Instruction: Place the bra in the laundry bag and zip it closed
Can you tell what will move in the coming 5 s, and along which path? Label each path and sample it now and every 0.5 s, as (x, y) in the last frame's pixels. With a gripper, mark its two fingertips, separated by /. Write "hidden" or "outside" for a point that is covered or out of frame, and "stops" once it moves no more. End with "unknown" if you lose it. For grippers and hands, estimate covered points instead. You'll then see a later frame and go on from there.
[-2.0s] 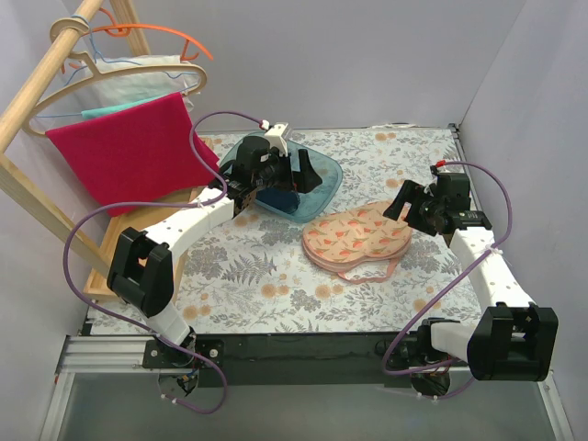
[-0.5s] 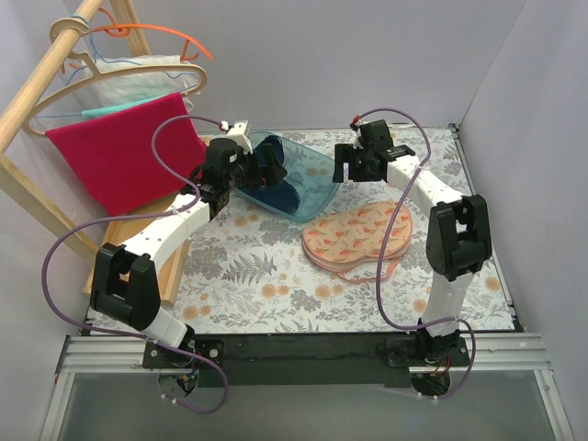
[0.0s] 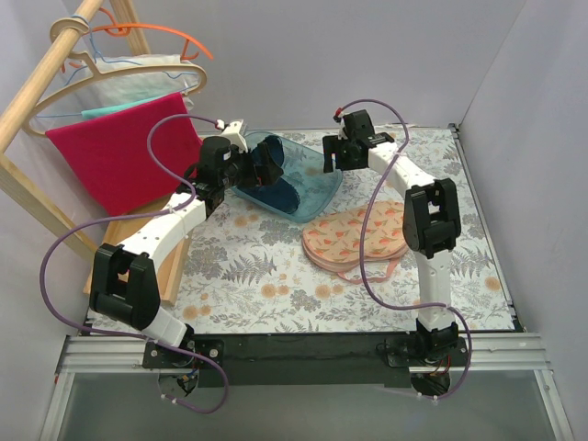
translucent teal plastic tub: (283, 176) (283, 176) (280, 176) (313, 163) (370, 163) (374, 161) (374, 155) stops
navy blue bra: (272, 179) (272, 179) (268, 179) (304, 163) (360, 162) (363, 157) (365, 151) stops
right gripper: (325, 171)/(339, 169) (328, 174)/(338, 173) (329, 176)/(334, 176) (364, 169)/(367, 172) (412, 182)/(415, 185) (415, 185)/(418, 189) (411, 182)/(415, 186) (409, 184)/(416, 190) (407, 197)/(419, 205) (401, 223)/(413, 230) (401, 228)/(410, 234)

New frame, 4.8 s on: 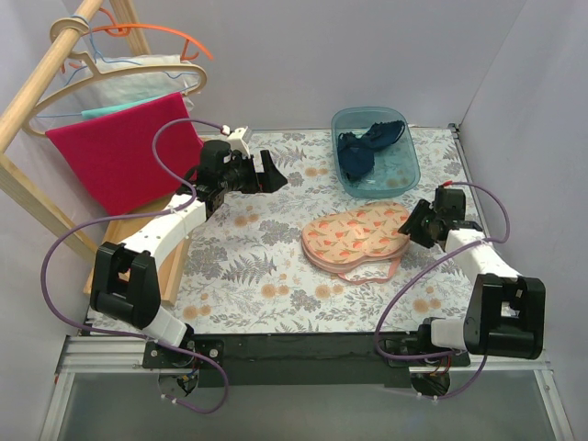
peach patterned laundry bag: (356, 238) (360, 239) (365, 248) (362, 260) (343, 253) (325, 247) (325, 247) (325, 247) (316, 243) (305, 239) (300, 242)
left gripper: (287, 181)/(274, 192) (287, 183)/(274, 193) (289, 186)/(274, 195) (296, 198)/(279, 206) (314, 222)/(295, 228) (329, 248)/(311, 254) (338, 244)/(329, 257) (327, 245)/(322, 255) (302, 233)/(298, 240) (278, 221)/(275, 228) (268, 229)/(266, 240)
right gripper: (399, 231)/(410, 238) (404, 223)/(410, 228) (399, 220)/(402, 224) (374, 220)/(376, 224) (344, 210)/(347, 213) (318, 199)/(321, 202) (319, 197)/(322, 200) (320, 195)/(329, 200) (326, 205)/(338, 209) (328, 218)/(343, 220) (320, 227)/(334, 228)

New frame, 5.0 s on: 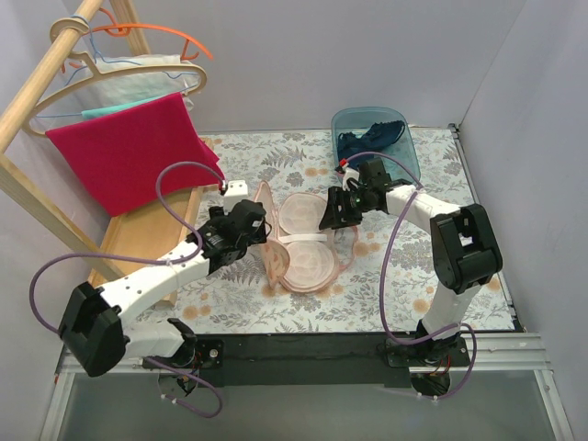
navy blue bra: (367, 149) (367, 149) (367, 149) (367, 149) (367, 149) (367, 149) (367, 149) (367, 149) (367, 149) (369, 107) (350, 101)
peach patterned laundry bag: (300, 242) (293, 243) (286, 244) (279, 245) stops
left gripper: (267, 229)/(266, 240) (273, 233)/(273, 247) (279, 237)/(280, 253) (285, 242)/(287, 260) (290, 237)/(288, 254) (294, 233)/(290, 248) (297, 232)/(290, 246) (298, 234)/(290, 247) (298, 236)/(291, 248) (297, 236)/(291, 248) (288, 230)/(283, 244)
right gripper: (320, 227)/(334, 228) (321, 229)/(335, 230) (322, 232)/(336, 232) (323, 234)/(337, 234) (343, 202)/(356, 206) (363, 170)/(374, 178) (371, 153)/(380, 165) (368, 153)/(376, 165) (369, 155)/(373, 160) (379, 103)/(383, 107) (364, 94)/(368, 98)

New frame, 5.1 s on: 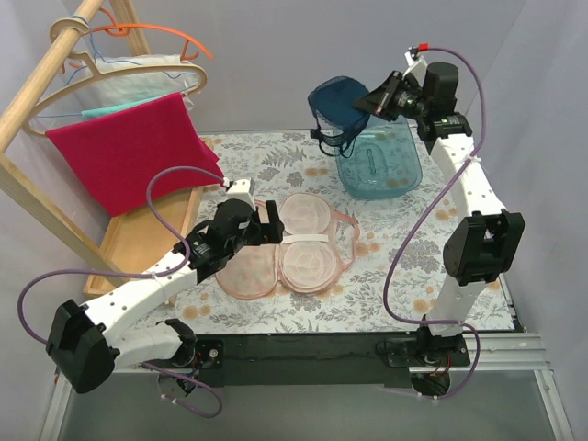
navy blue bra: (339, 109) (289, 176) (297, 238) (296, 254) (302, 275) (302, 275) (302, 275) (302, 275) (303, 279) (307, 267) (312, 252)
left gripper: (284, 227)/(279, 243) (266, 216)/(264, 236) (272, 213)/(268, 232) (287, 203)/(280, 217) (285, 224)/(279, 237) (292, 238)/(286, 247) (303, 238)/(299, 250) (311, 238)/(309, 252) (304, 240)/(301, 249) (303, 226)/(299, 232) (302, 219)/(298, 225)
right gripper: (354, 104)/(357, 108) (308, 168)/(311, 172) (317, 243)/(321, 246) (315, 261)/(321, 266) (326, 278)/(344, 287) (329, 253)/(350, 258) (325, 243)/(343, 247) (322, 240)/(336, 243) (330, 243)/(337, 247) (334, 236)/(338, 240) (337, 229)/(340, 233)

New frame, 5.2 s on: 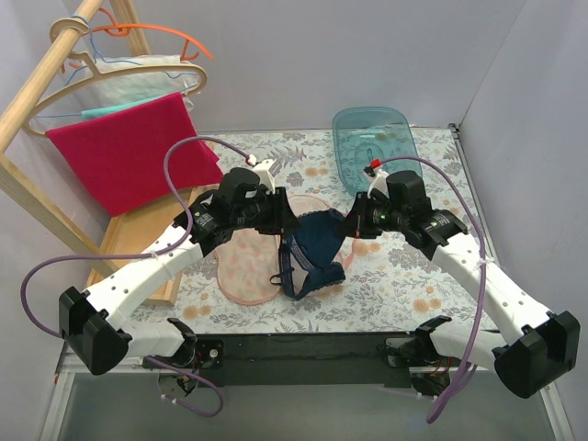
left gripper: (300, 225)/(296, 231) (305, 230)/(295, 240) (304, 247)/(296, 256) (313, 243)/(302, 251) (310, 226)/(305, 231) (305, 222)/(301, 227) (299, 219)/(295, 224) (294, 219)/(290, 225) (291, 248)/(280, 256) (298, 247)/(287, 255) (308, 238)/(298, 246)
right gripper: (338, 231)/(342, 234) (342, 226)/(345, 230) (341, 223)/(345, 228) (340, 223)/(344, 227) (340, 225)/(344, 229) (336, 223)/(339, 227) (331, 221)/(334, 225) (326, 218)/(330, 222) stops

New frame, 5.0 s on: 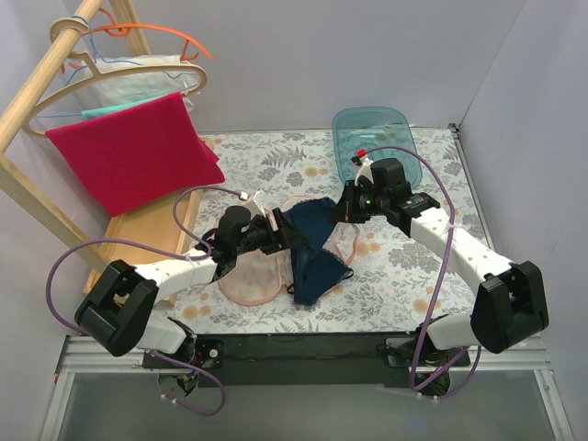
left gripper: (308, 239)/(298, 246) (305, 232)/(297, 239) (300, 222)/(295, 228) (292, 217)/(288, 222) (295, 221)/(288, 227) (298, 224)/(289, 231) (296, 220)/(284, 229) (291, 224)/(278, 234) (288, 239)/(274, 248) (287, 246)/(273, 255) (288, 246)/(274, 255)
right gripper: (329, 216)/(333, 220) (329, 216)/(332, 219) (327, 216)/(331, 220) (324, 220)/(328, 224) (320, 220)/(328, 223) (316, 219)/(329, 222) (325, 221)/(340, 225) (333, 247)/(348, 251) (331, 258)/(344, 263) (329, 264)/(340, 270) (327, 264)/(334, 267)

